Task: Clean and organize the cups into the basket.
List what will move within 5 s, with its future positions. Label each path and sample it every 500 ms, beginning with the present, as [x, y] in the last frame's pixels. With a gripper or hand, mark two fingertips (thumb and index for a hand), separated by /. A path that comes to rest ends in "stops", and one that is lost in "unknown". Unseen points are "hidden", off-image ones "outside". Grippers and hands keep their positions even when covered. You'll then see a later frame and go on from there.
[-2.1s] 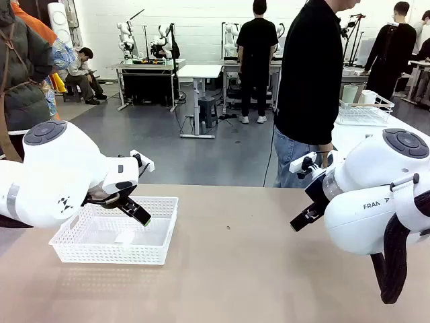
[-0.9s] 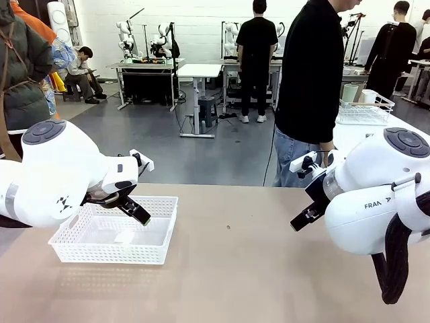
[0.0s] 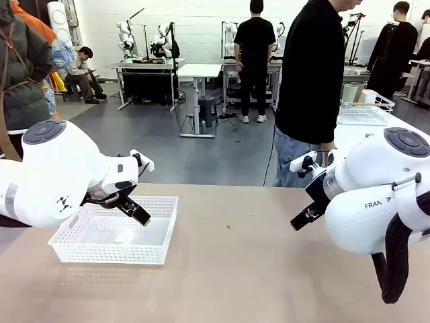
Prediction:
green cup: [349, 96] [349, 96] [349, 96] [349, 96] [349, 96] hidden [351, 83] hidden hidden hidden hidden
blue cloth: hidden hidden hidden hidden hidden [390, 138] [382, 122] [375, 109] [367, 96] [365, 90] [369, 97]
hand on the left: [333, 162]/[328, 168] outside outside [343, 160]/[338, 167] [375, 130]/[373, 137] [390, 131]/[393, 136] [389, 97]/[388, 103] [385, 89]/[386, 96] [380, 82]/[383, 88] [376, 76]/[379, 82] [371, 71]/[373, 78]
robot's left gripper: [146, 223]/[125, 208] [137, 230]/[117, 210] [133, 205]/[109, 182] [134, 207]/[110, 185] [132, 182]/[112, 175] [36, 130]/[45, 152] [10, 157]/[4, 181] outside outside stops
robot's right gripper: [317, 211]/[294, 226] [330, 205]/[304, 220] [364, 222]/[337, 244] [358, 222]/[332, 242] [362, 207]/[342, 214] [412, 219]/outside outside outside outside stops

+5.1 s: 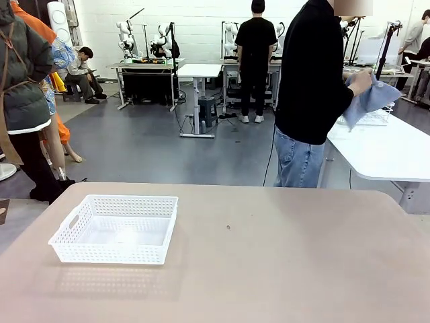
green cup: hidden [359, 82] [362, 95] [377, 155] [353, 202] [331, 225] stops
blue cloth: [370, 98] [363, 101] [376, 112] [372, 120] [365, 124] [361, 125] [354, 116] [343, 105] [341, 102] [343, 107] [349, 103]
hand on the left: [370, 70]/[372, 77] [381, 77]/[386, 80] [377, 86]/[392, 93] [391, 133]/[389, 144] [366, 175]/[356, 186] [360, 178]/[354, 189] [375, 126]/[378, 136] [355, 86]/[362, 97] [352, 84]/[359, 94] [356, 83]/[362, 89] [358, 79]/[362, 78]
hand on the right: outside outside [363, 87]/[371, 90] [367, 96]/[371, 99] [367, 99]/[370, 102] [364, 99]/[368, 101] [356, 93]/[361, 93] [344, 84]/[351, 83] [340, 82]/[346, 80] [342, 81]/[348, 80] outside
robot's left gripper: outside outside outside outside outside outside outside [20, 169]/outside [56, 175]/[21, 177] [59, 178]/[25, 180] [69, 189]/[39, 187]
robot's right gripper: outside outside outside outside outside outside outside outside outside outside [405, 228]/[418, 257]

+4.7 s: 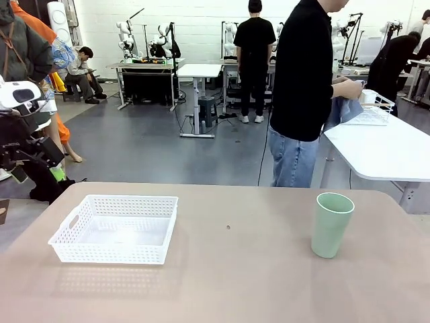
blue cloth: [343, 110] [352, 99] [353, 97] [353, 98] [373, 83] [374, 85] [371, 87] stops
hand on the left: [359, 83]/[363, 86] [357, 76]/[361, 73] [357, 76]/[361, 73] [357, 75]/[361, 72] [356, 66]/[362, 68] [357, 73]/[364, 77] [355, 74]/[362, 78] [352, 76]/[360, 79] stops
hand on the right: [343, 80]/[349, 79] outside outside [342, 72]/[347, 69] outside outside outside outside outside outside outside
robot's left gripper: [58, 179]/[25, 181] [78, 194]/[51, 190] [84, 193]/[58, 190] [84, 194]/[58, 190] [78, 200]/[57, 194] [77, 204]/[56, 196] [78, 206]/[58, 198] [78, 206]/[57, 198] [81, 207]/[60, 200] [84, 214]/[64, 207] [87, 222]/[67, 215]
robot's right gripper: outside [391, 231]/[403, 257] [382, 227]/[391, 252] [383, 228]/[393, 253] [366, 226]/[379, 248] [355, 223]/[364, 241] [332, 223]/[341, 242] [332, 223]/[341, 241] [328, 224]/[337, 243] [323, 225]/[333, 244] [316, 227]/[327, 247]

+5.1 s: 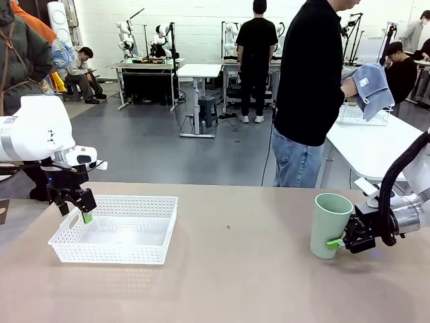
white perforated basket: [118, 229] [118, 229] [117, 233] [116, 239] [132, 237] [170, 234] [202, 234] [224, 236] stops
green cup: [330, 225] [329, 227] [329, 227] [330, 226] [337, 219] [369, 187] [394, 165] [406, 158] [404, 161] [387, 165] [329, 184]
blue cloth: [370, 90] [366, 86] [368, 87] [363, 85] [363, 86] [362, 88] [362, 89] [363, 91] [364, 91] [366, 92] [367, 94]
robot's left gripper: [87, 222]/[66, 216] [84, 225]/[67, 220] [74, 227]/[68, 225] [71, 228]/[70, 227] [89, 225]/[88, 225] [130, 220]/[129, 220] [157, 221]/[156, 221] [176, 223]/[175, 223] stops
robot's right gripper: [316, 227]/[327, 247] [315, 229]/[324, 245] [315, 236]/[316, 239] [315, 234]/[319, 241] [317, 224]/[327, 242] [347, 185]/[356, 205] [376, 164]/[384, 186] [389, 160]/[397, 181] [389, 163]/[395, 183] [357, 163]/[364, 186] [278, 178]/[282, 203]

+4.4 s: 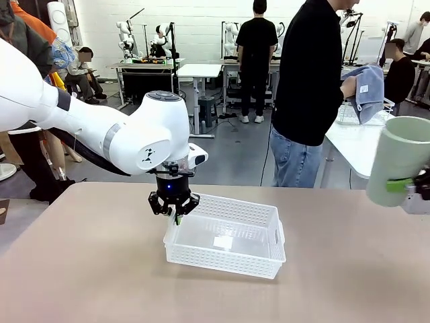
green cup: [398, 161] [341, 180] [283, 200] [247, 215] [243, 221] [239, 228] [236, 230] [239, 234] [243, 240] stops
hand on the left: [353, 77]/[359, 80] [356, 76]/[363, 80] [359, 75]/[366, 80] [361, 74]/[368, 79] [363, 74]/[370, 79] [364, 75]/[372, 79] [364, 76]/[372, 80] [361, 76]/[368, 80] [361, 76]/[368, 79] [366, 73]/[373, 78] [376, 67]/[381, 79]
robot's right gripper: [376, 163]/[382, 185] [286, 169]/[290, 194] [263, 217]/[268, 241] [254, 216]/[257, 239] [256, 219]/[259, 241] [245, 228]/[246, 251] [240, 229]/[239, 250] [242, 237]/[241, 257] [247, 235]/[246, 258] [245, 233]/[245, 256] [286, 190]/[289, 215]

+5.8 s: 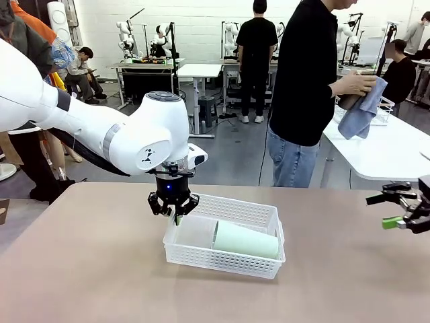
brown cup: [353, 92] [358, 121] [346, 186] [339, 228] [341, 232] [341, 232] [341, 232] [341, 232] [340, 232] [337, 232] [333, 231]
blue cloth: [362, 111] [367, 110] [366, 115] [366, 118] [362, 114] [355, 108] [353, 105] [352, 103] [353, 100] [361, 94] [370, 88]
hand on the left: [363, 71]/[376, 79] [370, 106]/[376, 118] [360, 160]/[352, 173] [356, 197]/[335, 211] [358, 163]/[347, 176] [358, 95]/[368, 104] [360, 78]/[370, 86] [362, 76]/[369, 82] [363, 73]/[367, 78] [360, 69]/[365, 76] [356, 66]/[363, 74]
hand on the right: outside [375, 90]/[368, 96] [376, 93]/[369, 98] [378, 94]/[370, 99] [370, 89]/[367, 91] [356, 81]/[362, 80] [352, 79]/[359, 77] [349, 78]/[357, 76] [347, 78]/[355, 76] outside outside
robot's right gripper: [371, 204]/[385, 226] [383, 212]/[400, 233] [381, 210]/[397, 231] [381, 210]/[397, 231] [381, 210]/[398, 231] [374, 213]/[389, 234] [345, 229]/[358, 249] [342, 230]/[355, 250] [328, 236]/[341, 256] [317, 242]/[324, 252] [317, 233]/[329, 251]

